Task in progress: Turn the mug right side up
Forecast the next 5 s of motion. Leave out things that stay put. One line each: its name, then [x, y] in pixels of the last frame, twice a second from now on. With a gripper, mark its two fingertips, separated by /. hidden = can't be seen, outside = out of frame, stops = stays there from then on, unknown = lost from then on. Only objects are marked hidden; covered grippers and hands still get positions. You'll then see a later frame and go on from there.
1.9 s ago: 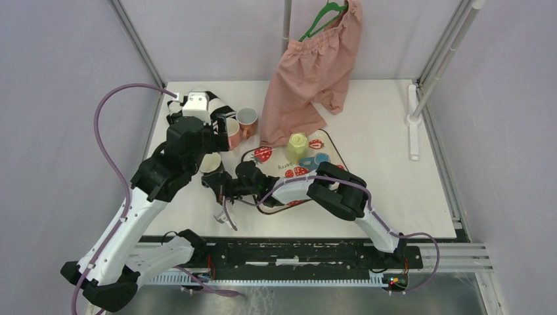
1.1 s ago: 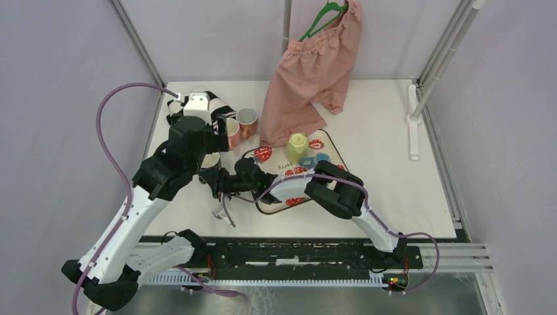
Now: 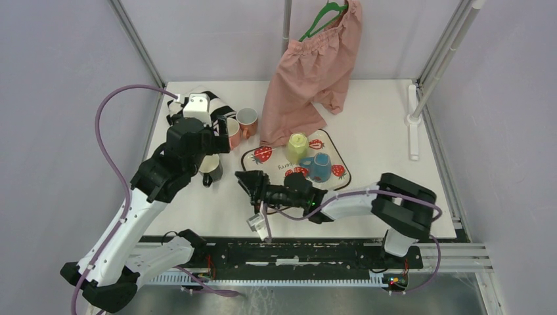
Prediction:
robot's left gripper: [199, 131]/[226, 132] [208, 132]/[235, 132] [218, 136]/[243, 136] [221, 140]/[247, 141] [219, 143]/[244, 143] [219, 144]/[244, 143] [219, 144]/[244, 143] [219, 146]/[244, 146] [238, 151]/[260, 153] [283, 164]/[300, 176] [299, 166]/[307, 185]
robot's right gripper: [237, 182]/[234, 175] [271, 162]/[278, 148] [298, 137]/[312, 126] [301, 149]/[315, 139] [303, 159]/[313, 150] [302, 165]/[309, 157] [295, 177]/[300, 168] [295, 180]/[300, 170] [307, 153]/[320, 148] [333, 151]/[347, 148] [337, 159]/[351, 155]

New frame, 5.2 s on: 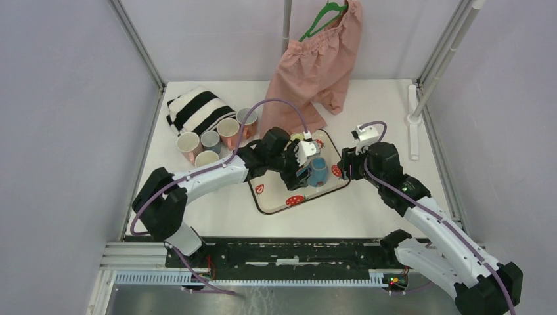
blue patterned mug: [317, 172] [317, 172] [317, 172] [317, 173] [318, 172] [314, 162] [305, 142] [297, 135] [289, 128] [283, 123] [281, 121]
robot's left gripper: [301, 166]/[308, 185] [304, 166]/[307, 184] [309, 166]/[310, 178] [309, 169]/[310, 176] [309, 171]/[309, 174] [307, 164]/[308, 167] [289, 142]/[291, 145] [273, 132]/[276, 133] stops
robot's right gripper: [339, 163]/[353, 159] [339, 166]/[353, 161] [339, 168]/[353, 163] [338, 168]/[352, 163] [339, 168]/[353, 163] [347, 158]/[362, 154] [346, 153]/[360, 149] [314, 160]/[323, 152] [290, 156]/[292, 143] [280, 148]/[280, 137] [274, 144]/[273, 137]

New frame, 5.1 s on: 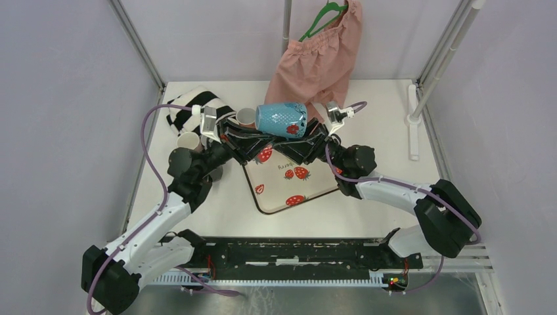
blue patterned mug: [281, 120] [279, 120] [290, 122] [293, 123] [275, 135] [248, 148] [240, 153] [234, 155] [232, 158] stops
robot's left gripper: [275, 132]/[276, 135] [274, 132]/[275, 135] [269, 134]/[275, 144] [236, 142]/[254, 145] [199, 140]/[225, 133] [181, 147]/[208, 138] [173, 149]/[201, 141] stops
robot's right gripper: [273, 144]/[273, 137] [272, 142]/[272, 139] [282, 142]/[282, 140] [289, 141]/[291, 139] [278, 153]/[281, 151] [257, 166]/[259, 164] [250, 169]/[252, 167] [241, 170]/[244, 168] [243, 175]/[246, 173] stops

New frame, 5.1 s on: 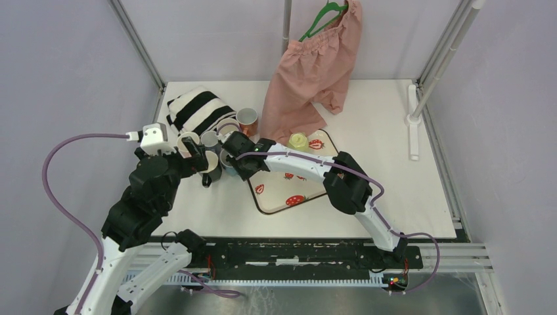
yellow-green mug: [298, 148] [298, 148] [298, 148] [298, 148] [298, 148] [298, 148] [298, 150] [301, 162] [304, 172] [306, 177] [301, 181]
robot's left gripper: [174, 151]/[203, 144] [175, 150]/[204, 144] [178, 150]/[207, 144] [185, 149]/[214, 144] [190, 148]/[218, 144] [191, 149]/[219, 145] [195, 149]/[223, 146] [199, 150]/[226, 148] [203, 151]/[230, 149] [206, 151]/[233, 150] [209, 151]/[236, 150]
robot's right gripper: [243, 175]/[246, 173] [239, 173]/[243, 170] [240, 165]/[248, 158] [282, 141]/[291, 137] [310, 124]/[319, 122] [301, 125]/[308, 124] [293, 132]/[300, 130] [298, 150]/[303, 148] [315, 154]/[321, 151] [322, 169]/[328, 166] [315, 179]/[321, 176]

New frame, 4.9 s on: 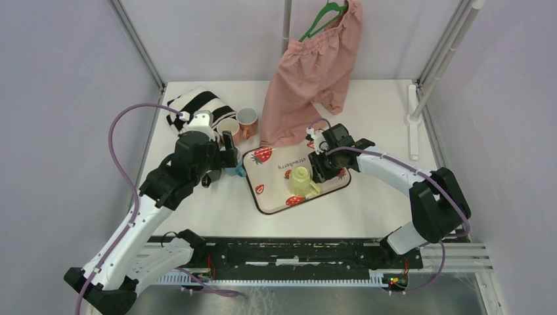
yellow-green mug: [301, 181] [301, 181] [300, 181] [299, 180] [299, 175] [298, 160] [289, 134] [283, 115] [282, 111] [282, 114] [281, 119]
robot's left gripper: [209, 151]/[235, 150] [209, 151]/[236, 150] [210, 151]/[236, 150] [209, 151]/[235, 150] [209, 151]/[235, 150] [213, 149]/[238, 149] [228, 143]/[250, 149] [252, 137]/[267, 151] [265, 130]/[275, 149] [279, 136]/[283, 155] [279, 133]/[282, 150]
robot's right gripper: [314, 181]/[320, 178] [317, 170]/[324, 165] [309, 187]/[315, 180] [308, 188]/[312, 183] [310, 184]/[312, 181] [308, 172]/[310, 170] [294, 147]/[296, 145] [282, 129]/[284, 127] [281, 128]/[282, 125] [281, 133]/[281, 129] [279, 138]/[279, 134]

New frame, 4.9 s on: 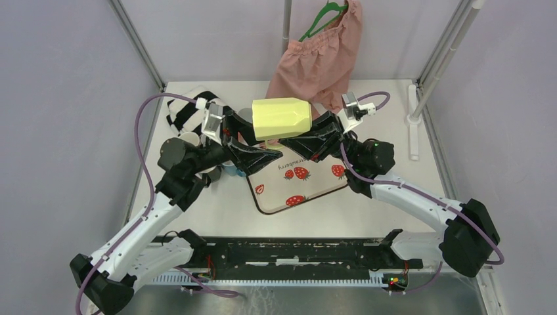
yellow-green mug: [282, 118] [281, 121] [283, 120] [284, 122] [281, 123] [266, 134] [251, 149] [243, 166] [236, 179] [231, 183] hidden
robot's left gripper: [279, 133]/[283, 151] [281, 135]/[283, 146] [283, 140]/[283, 144] [283, 142]/[283, 146] [279, 144]/[280, 146] [266, 152]/[269, 154] [244, 168]/[248, 169] [239, 186]/[243, 186] [232, 201]/[236, 200] [228, 199]/[232, 198] [228, 197]/[231, 197]
robot's right gripper: [280, 137]/[279, 133] [277, 139]/[277, 136] [278, 138]/[277, 135] [280, 142]/[279, 131] [287, 152]/[290, 138] [296, 165]/[302, 154] [297, 167]/[304, 156] stops

